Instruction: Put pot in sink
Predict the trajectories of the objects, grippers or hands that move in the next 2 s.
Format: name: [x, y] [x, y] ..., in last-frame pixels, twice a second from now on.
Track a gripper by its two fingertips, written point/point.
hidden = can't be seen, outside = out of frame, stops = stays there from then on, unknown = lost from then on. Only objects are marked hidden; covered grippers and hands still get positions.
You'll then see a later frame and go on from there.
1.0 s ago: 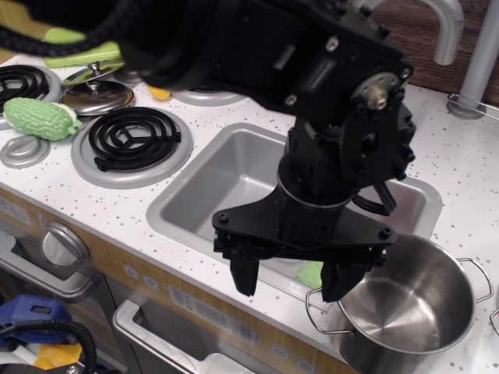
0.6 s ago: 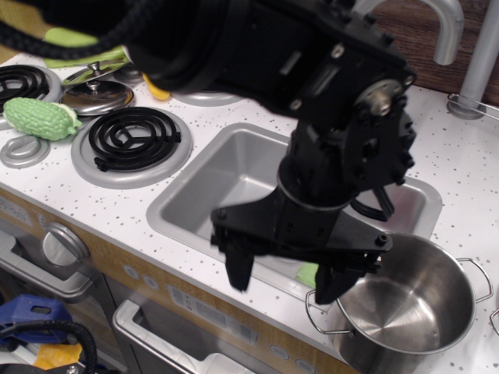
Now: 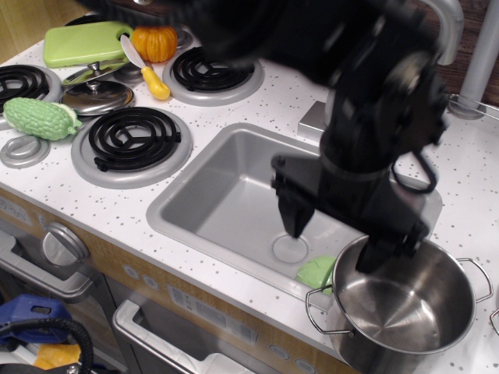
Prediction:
stainless steel pot: [401, 305] [400, 305] [394, 305] [352, 249] [307, 178]
black robot gripper: [296, 236]/[365, 270] [303, 268]/[357, 297] [317, 282]/[337, 289] [295, 219]/[306, 225] [270, 146]/[277, 151]

